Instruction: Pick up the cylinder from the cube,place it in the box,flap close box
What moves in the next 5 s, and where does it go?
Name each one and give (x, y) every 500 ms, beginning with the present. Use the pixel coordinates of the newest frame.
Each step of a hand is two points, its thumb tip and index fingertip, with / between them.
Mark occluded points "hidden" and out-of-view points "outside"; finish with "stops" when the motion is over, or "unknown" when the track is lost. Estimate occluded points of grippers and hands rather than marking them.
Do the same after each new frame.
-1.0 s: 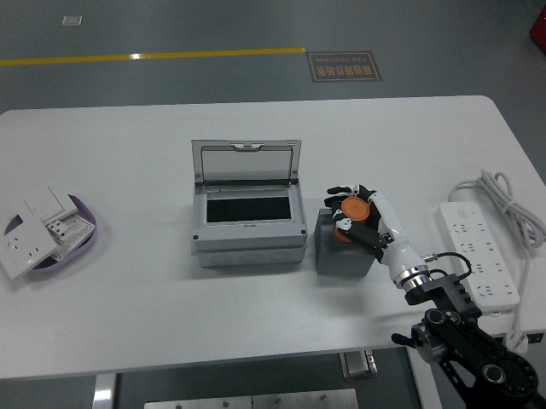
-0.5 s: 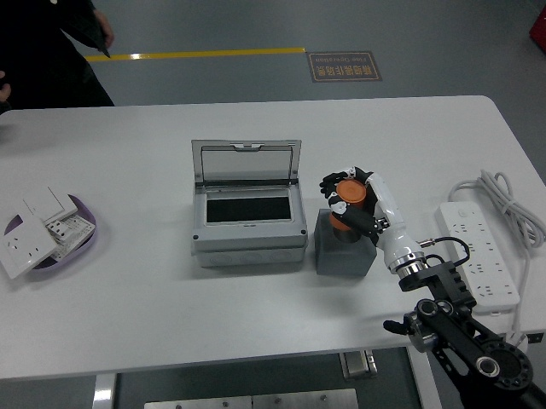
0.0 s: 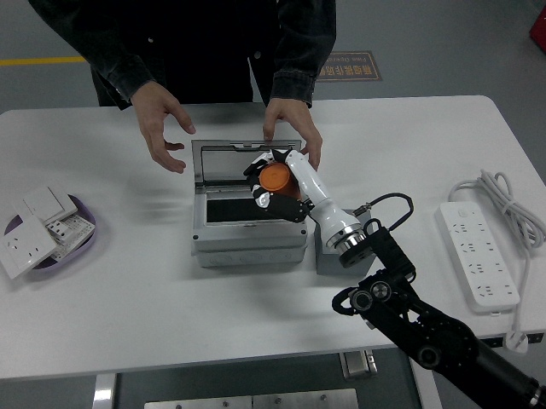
orange cylinder: (278, 184) (248, 196) (250, 202) (252, 210) stops
transparent hinged box lid: (247, 162) (246, 162) (246, 162) (246, 162) (245, 164) (245, 166) (245, 165) (245, 180) (247, 204) stops
white and black robot hand: (255, 186)/(245, 173) (225, 208)/(214, 194) (227, 213)/(214, 197) (226, 214)/(212, 189) (212, 183)/(211, 151) (223, 123)/(229, 91) (226, 154)/(229, 130) (222, 185)/(220, 158) (238, 214)/(235, 188) (290, 143)/(292, 121) (422, 159)/(415, 123)
human hand on the left: (193, 132)/(182, 171) (210, 142)/(193, 181) (213, 142)/(193, 182) (213, 142)/(193, 182) (215, 143)/(192, 183) (215, 145)/(192, 183) (215, 146)/(193, 183) (217, 149)/(193, 188) (178, 127)/(167, 167) outside outside
human hand on the right: (268, 140)/(314, 169) (267, 142)/(301, 181) (269, 142)/(301, 182) (271, 141)/(301, 182) (274, 141)/(303, 181) (275, 142)/(301, 182) (276, 145)/(301, 183) (278, 148)/(309, 182) (279, 153)/(305, 165) outside outside

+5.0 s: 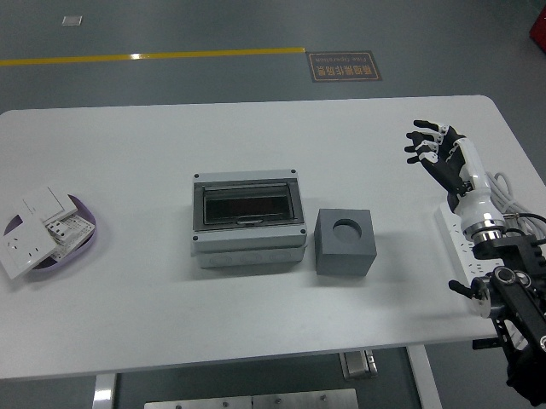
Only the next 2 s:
white and black robot hand: (422, 159)/(415, 123) (449, 161)/(440, 127) (474, 164)/(466, 130) (500, 158)/(493, 120) (510, 157)/(502, 118)

